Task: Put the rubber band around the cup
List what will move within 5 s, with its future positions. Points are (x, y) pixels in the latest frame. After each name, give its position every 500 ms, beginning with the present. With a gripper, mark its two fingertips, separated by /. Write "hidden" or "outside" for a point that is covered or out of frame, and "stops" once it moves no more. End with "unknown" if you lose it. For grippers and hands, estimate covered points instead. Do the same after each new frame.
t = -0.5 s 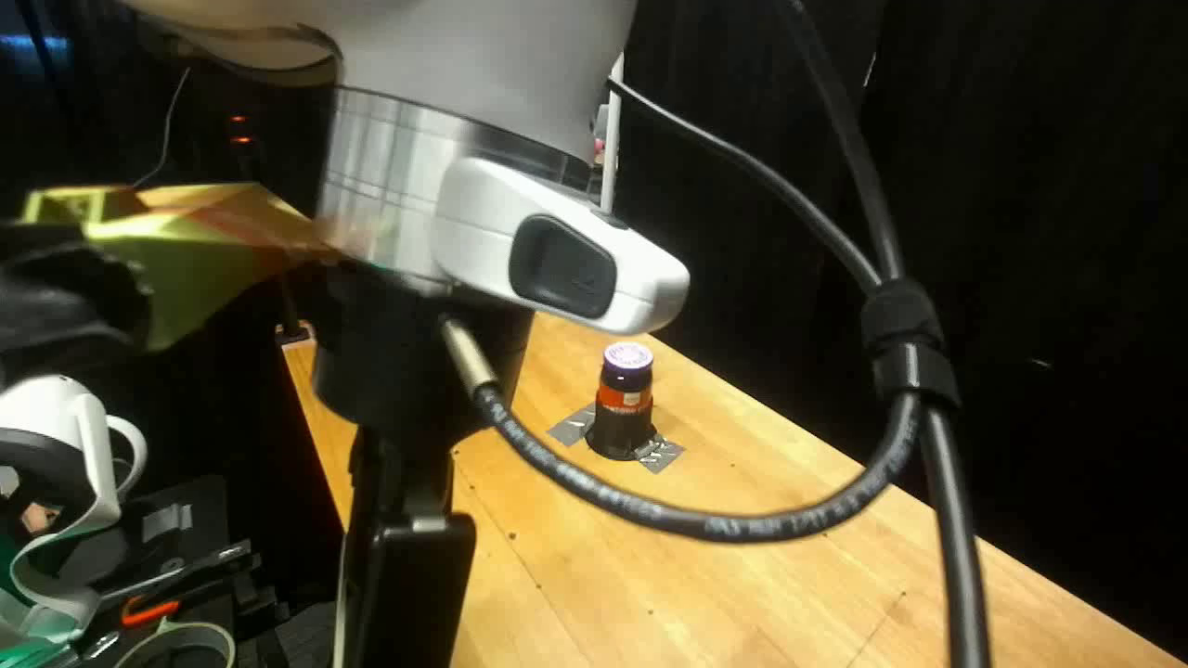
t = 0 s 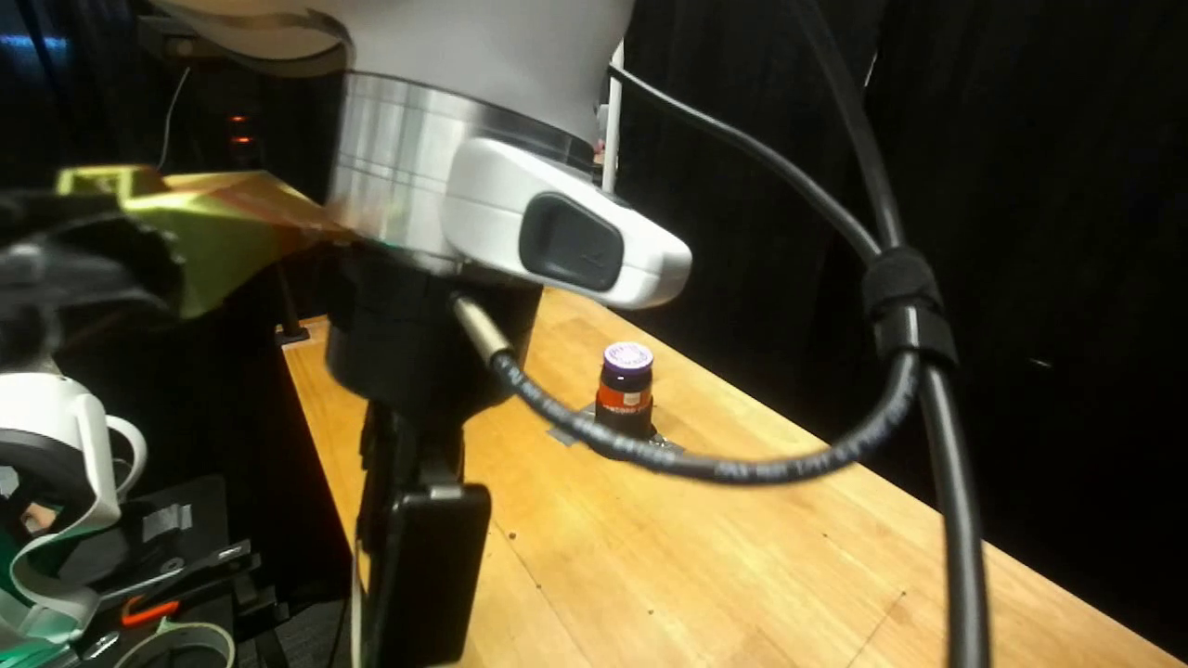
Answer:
thin rubber band: (364, 622) (482, 466) (591, 332) (635, 343) (641, 346) (642, 357) (634, 367) (628, 364) (620, 369) (606, 386) (593, 409)
gripper: outside/(375, 544) (541, 390)/(489, 348) (614, 356)/(574, 322) (656, 366)/(617, 333) (661, 367)/(623, 335) (666, 378)/(628, 346) (653, 391)/(614, 359) (650, 389)/(609, 357) (644, 391)/(601, 359) (637, 408)/(589, 373) (615, 437)/(565, 399)

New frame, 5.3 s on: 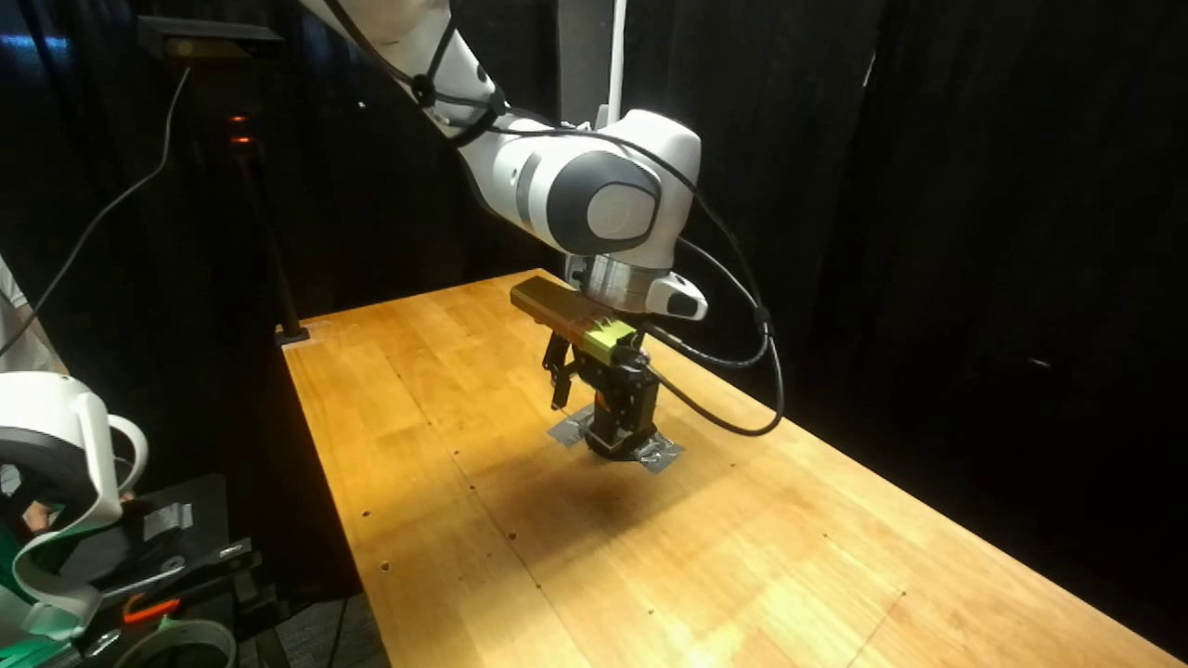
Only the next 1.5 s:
gripper: (610, 449)/(559, 410) (619, 453)/(574, 416) (611, 453)/(596, 438) (611, 409)/(609, 406)

